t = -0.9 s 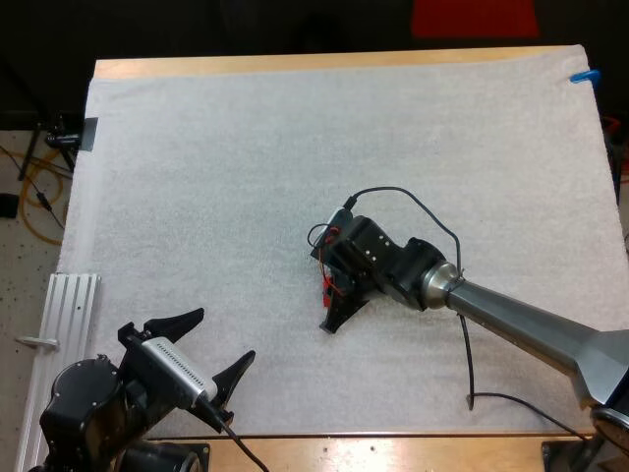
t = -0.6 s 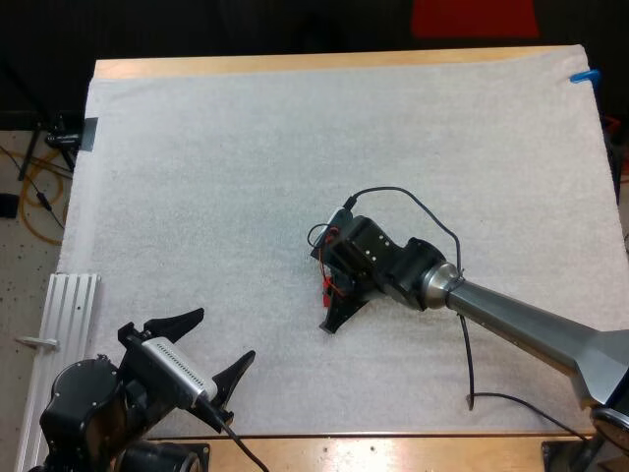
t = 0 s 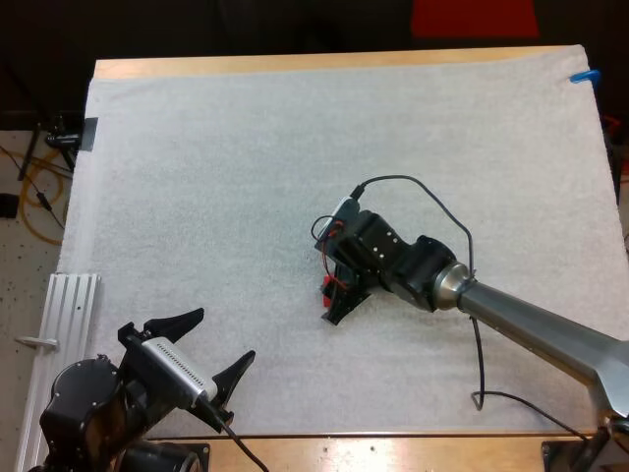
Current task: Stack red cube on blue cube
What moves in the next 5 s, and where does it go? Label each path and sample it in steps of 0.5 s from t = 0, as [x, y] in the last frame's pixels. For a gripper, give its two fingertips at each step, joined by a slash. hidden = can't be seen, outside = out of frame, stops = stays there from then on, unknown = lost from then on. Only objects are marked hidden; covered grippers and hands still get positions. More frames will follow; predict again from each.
red cube: [338, 292] [338, 292] [338, 292] [336, 292] [332, 283] [343, 255] [359, 247] [360, 250] [356, 258] stops
robot's left gripper: [202, 319]/[247, 355] [202, 319]/[247, 355] [202, 319]/[247, 355] [202, 319]/[247, 355] [202, 319]/[247, 355] [202, 319]/[247, 355] [202, 319]/[247, 355] [202, 319]/[247, 355] [202, 319]/[247, 355] [202, 319]/[247, 355] [193, 290]/[243, 318]
robot's right gripper: [329, 286]/[339, 250] [332, 292]/[339, 253] [331, 298]/[335, 260] [334, 299]/[336, 272] [333, 292]/[336, 267] [337, 268]/[344, 242] [359, 251]/[371, 227] [356, 260]/[367, 237] [351, 266]/[364, 237] [355, 255]/[370, 223] [374, 234]/[394, 203]

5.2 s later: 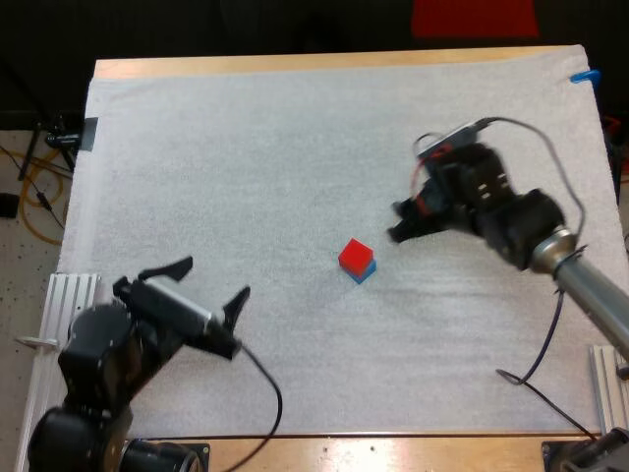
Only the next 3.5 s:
robot's left gripper: [192, 259]/[243, 281] [103, 197]/[165, 201] [97, 206]/[162, 214] [91, 306]/[165, 324] [117, 365]/[183, 381] [120, 339]/[184, 351] [140, 330]/[197, 339] [139, 328]/[197, 337]
robot's right gripper: [407, 200]/[433, 174] [527, 142]/[567, 125] [604, 147]/outside [600, 252]/outside [596, 309]/outside [579, 310]/outside [567, 319]/[613, 305] [565, 323]/[610, 310]

